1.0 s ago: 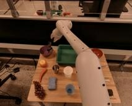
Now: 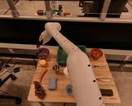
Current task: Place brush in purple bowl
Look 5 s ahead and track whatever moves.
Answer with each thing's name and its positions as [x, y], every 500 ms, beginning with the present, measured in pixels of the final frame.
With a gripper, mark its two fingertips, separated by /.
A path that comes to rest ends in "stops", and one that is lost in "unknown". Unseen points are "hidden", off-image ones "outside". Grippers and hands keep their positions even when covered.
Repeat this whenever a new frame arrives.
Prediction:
black brush: [38, 49] [40, 47] [42, 48] [42, 49] [42, 50] stops
robot's right gripper: [42, 43]/[40, 41] [43, 42]/[41, 40] [44, 43]/[42, 41] [45, 46]/[43, 44] [44, 46]/[42, 45] stops

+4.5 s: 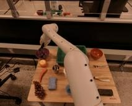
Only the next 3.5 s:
robot's right gripper: [44, 46]/[41, 45] [44, 46]/[41, 45] [44, 46]/[41, 45] [44, 46]/[41, 45] [44, 46]/[41, 45] [44, 46]/[41, 45] [44, 46]/[41, 45] [46, 48]/[39, 43]

